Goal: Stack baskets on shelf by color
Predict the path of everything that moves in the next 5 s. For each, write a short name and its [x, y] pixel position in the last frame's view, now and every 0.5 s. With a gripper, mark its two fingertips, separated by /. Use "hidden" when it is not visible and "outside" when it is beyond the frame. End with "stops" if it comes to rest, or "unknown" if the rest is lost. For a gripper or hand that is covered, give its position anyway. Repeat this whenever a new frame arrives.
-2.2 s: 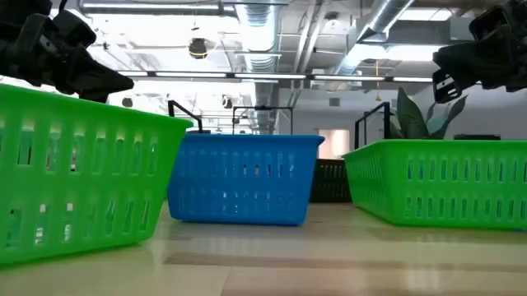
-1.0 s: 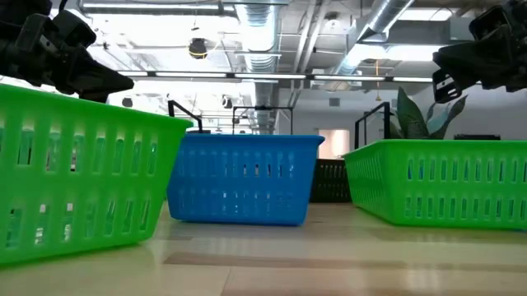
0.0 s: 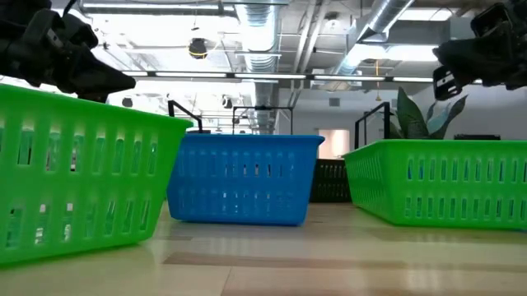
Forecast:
robot's left gripper: [134, 85]/[133, 85] [139, 87]/[139, 86] [140, 88]/[140, 87] [141, 90]/[141, 89] outside [178, 34]/[185, 13] [153, 90]/[163, 81] [144, 130]/[152, 125] [129, 167]/[138, 164] [132, 166]/[133, 166] [175, 106]/[175, 106]
robot's right gripper: [443, 45]/[435, 51] [446, 21]/[438, 28] [444, 37]/[436, 45] [425, 44]/[420, 52] outside outside [414, 23]/[422, 42] [410, 42]/[421, 59] [405, 49]/[416, 65] stops

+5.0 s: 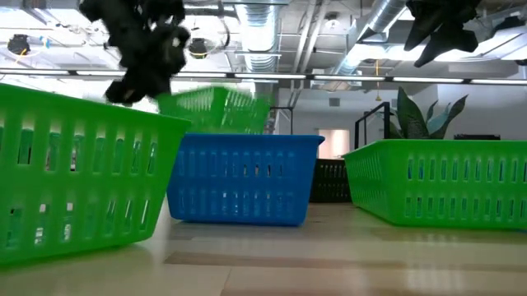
green plastic basket: [214, 117] [286, 35] [317, 124] [314, 137] [310, 150] [311, 153] stops
robot's left gripper: [175, 106]/[175, 106] [252, 49]/[252, 49] [291, 116]/[291, 116] [292, 130]/[293, 130] [283, 99]/[287, 98] [260, 132]/[260, 132] [285, 145]/[285, 145] [280, 104]/[280, 104] [233, 13]/[235, 3] outside [134, 83]/[122, 53]
robot's right gripper: [404, 50]/[416, 66] [404, 50]/[415, 66] [404, 50]/[415, 66] [402, 49]/[414, 65] [402, 49]/[414, 65] [399, 48]/[410, 64] [399, 48]/[410, 64] [412, 62]/[424, 77] [426, 82]/[426, 98] [502, 63]/[489, 83] [510, 63]/[495, 83]

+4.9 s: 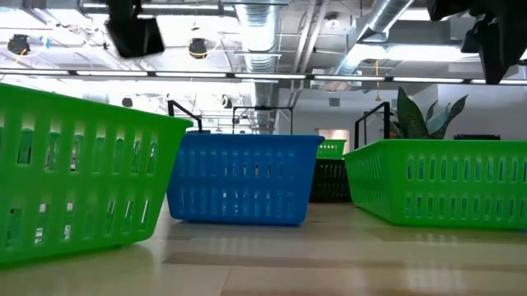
green plastic basket: [76, 173] [76, 173] [76, 170] [80, 159] [83, 149] [91, 83] [219, 68] [281, 78] [297, 95] [307, 115] [308, 115]
robot's left gripper: [139, 61]/[125, 29] [122, 129]/[98, 101] [139, 133]/[103, 105] [125, 189]/[84, 177] [109, 163]/[109, 163] [125, 105]/[125, 105] [225, 80]/[225, 80] [258, 75]/[258, 75] [283, 88]/[283, 88] [290, 110]/[290, 110] [293, 109]/[293, 109]
robot's right gripper: [509, 62]/[494, 83] [511, 64]/[494, 83] [517, 64]/[499, 83] outside/[511, 81] [514, 67]/[498, 83] [506, 64]/[491, 81] [481, 69]/[475, 85] [452, 71]/[459, 87] [436, 64]/[446, 83] stops

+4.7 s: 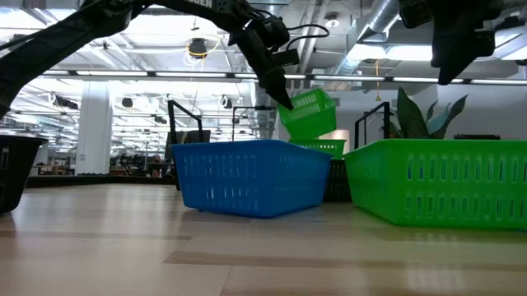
green plastic basket: [308, 115] [309, 114] [310, 150] stops
green plastic basket: [445, 183] [445, 183] [445, 183] [445, 183] [445, 183] [445, 183] [445, 183] [445, 183] [428, 177] [408, 101] [389, 25]
robot's left gripper: [292, 109]/[292, 109] [295, 108]/[295, 108] [297, 106]/[296, 107] [289, 69]/[287, 60] [326, 47]/[325, 35] [367, 92]/[365, 81] [372, 131]/[371, 127] [375, 150]/[377, 150] [369, 171]/[370, 173] [372, 169]/[372, 169] [354, 44]/[354, 44]
robot's right gripper: [433, 65]/[442, 83] [433, 65]/[442, 83] [433, 65]/[442, 83] [439, 69]/[448, 86] [488, 65]/[488, 83] outside outside stops

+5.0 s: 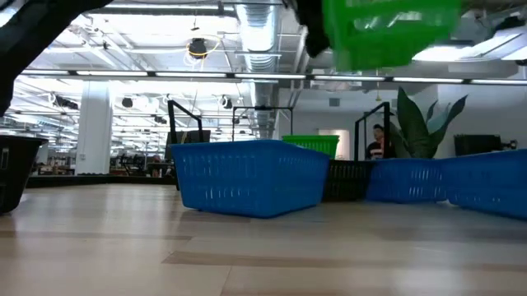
green plastic basket: [310, 153] [307, 153] [305, 153] [303, 153] [302, 153] [302, 153] [308, 153] [314, 153] [319, 153] [323, 152] [327, 152]
green plastic basket: [310, 150] [308, 150] [305, 150] [303, 150] [302, 150] [302, 150] [308, 150] [314, 150] [319, 149] [323, 149] [327, 149]
green plastic basket: [389, 25] [357, 57] [325, 89] [298, 114] [297, 114] [302, 146] [308, 146] [314, 146] [319, 146] [323, 145] [327, 145]
robot's left gripper: [354, 44]/[354, 44] [300, 79]/[300, 79] [293, 102]/[293, 102] [295, 102]/[295, 102] [298, 100]/[297, 100] [304, 96]/[301, 98] [263, 116]/[264, 116] [267, 147]/[267, 147] [298, 146]/[298, 146] [285, 134]/[285, 134] [301, 142]/[301, 142]
robot's right gripper: outside outside outside outside outside outside outside outside outside [524, 50]/outside [521, 48]/outside

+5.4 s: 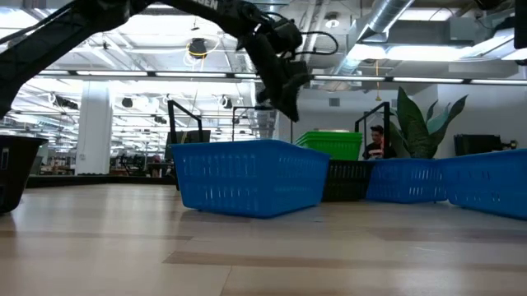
green plastic basket: [329, 153] [329, 153] [338, 154] stops
green plastic basket: [329, 150] [329, 150] [338, 150] stops
green plastic basket: [329, 146] [329, 146] [338, 147] stops
blue plastic basket: [251, 177] [251, 177] [251, 177] [251, 177] [251, 177] [251, 177] [247, 177] [243, 177] stops
black plastic basket: [329, 180] [329, 180] [329, 180] [329, 180] [329, 180] [329, 180] [312, 165] [293, 149] [279, 137] [274, 132] [274, 138]
robot's left gripper: [295, 123]/[295, 123] [290, 152]/[290, 152] [305, 145]/[305, 145] [259, 145]/[260, 142] [286, 153]/[293, 150] [278, 173]/[284, 173] [274, 171]/[274, 171] [267, 137]/[267, 137] [252, 128]/[252, 128] [262, 123]/[262, 123] [262, 129]/[262, 129]

